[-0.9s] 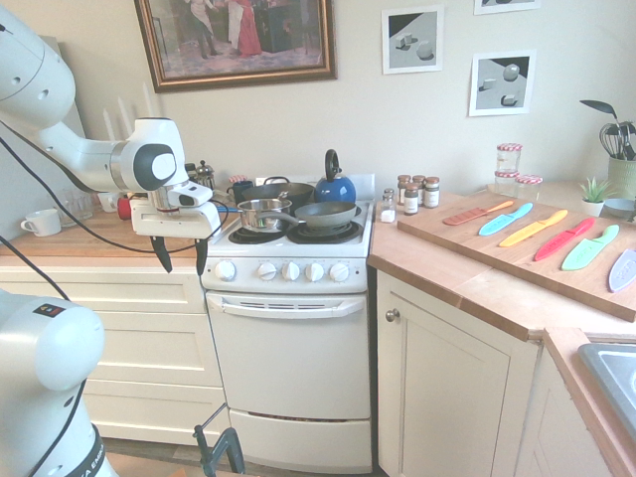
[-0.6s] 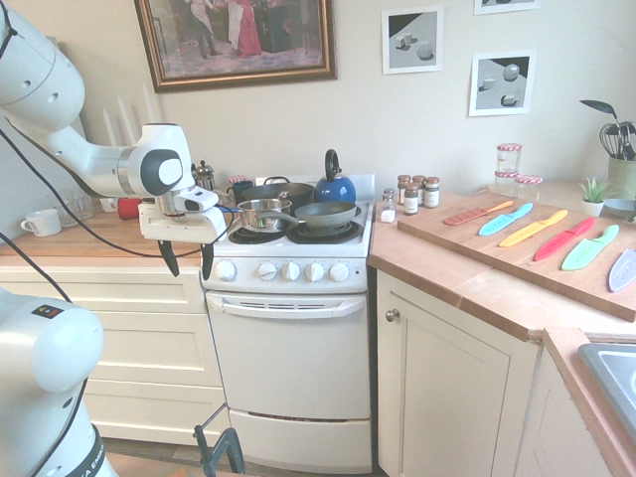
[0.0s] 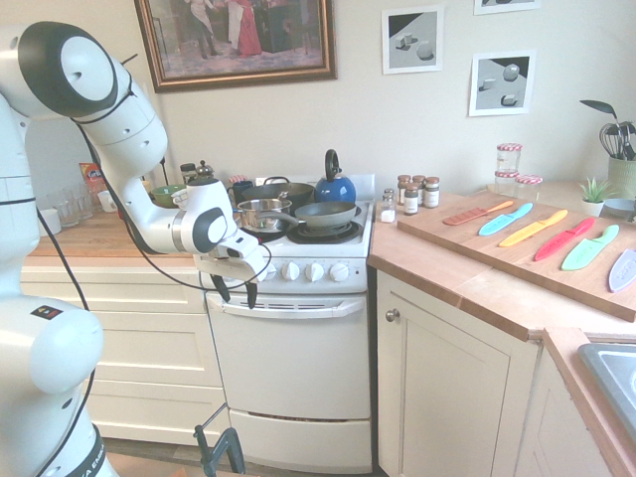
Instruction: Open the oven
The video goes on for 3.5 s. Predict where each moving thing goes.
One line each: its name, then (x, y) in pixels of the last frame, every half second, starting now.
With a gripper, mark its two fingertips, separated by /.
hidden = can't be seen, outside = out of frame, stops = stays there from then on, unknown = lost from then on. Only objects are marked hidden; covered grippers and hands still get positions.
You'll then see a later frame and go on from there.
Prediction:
white oven door: (291, 354) (291, 354) (291, 354) (291, 354) (291, 354) (290, 358) (286, 368) (284, 375)
robot gripper: (228, 301)/(251, 308) (248, 302)/(272, 307) (253, 306)/(279, 309) (250, 304)/(276, 308) (249, 305)/(274, 308) (252, 322)/(279, 324) (257, 359)/(289, 360) (260, 382)/(295, 382)

